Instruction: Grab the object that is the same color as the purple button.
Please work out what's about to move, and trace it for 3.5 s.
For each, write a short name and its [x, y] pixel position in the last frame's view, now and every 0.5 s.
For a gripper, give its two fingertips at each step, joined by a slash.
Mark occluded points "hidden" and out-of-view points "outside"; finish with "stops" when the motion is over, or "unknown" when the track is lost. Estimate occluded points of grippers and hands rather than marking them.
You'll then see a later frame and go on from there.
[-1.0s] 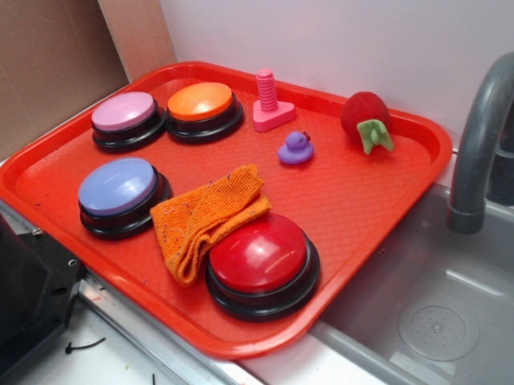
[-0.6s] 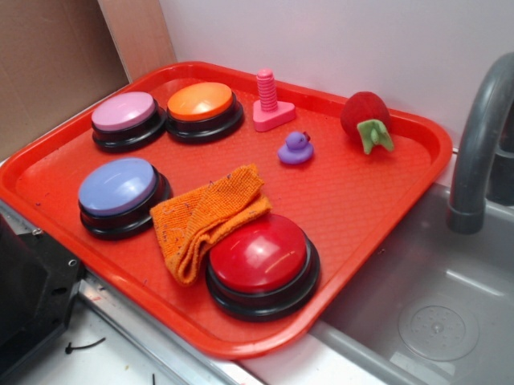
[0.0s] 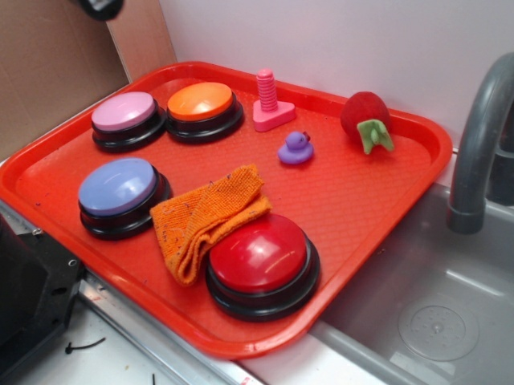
purple rubber duck: [296, 149] [296, 149] [296, 149] [295, 149] [295, 147] [295, 147] [264, 81] [234, 14]
robot's right gripper: outside/[125, 6] [202, 20]/[229, 43] [255, 76]/[284, 105] [287, 114]/[315, 145] [296, 137]/[320, 168] [299, 143]/[319, 168] [276, 120]/[299, 139] [224, 3]/[261, 14]

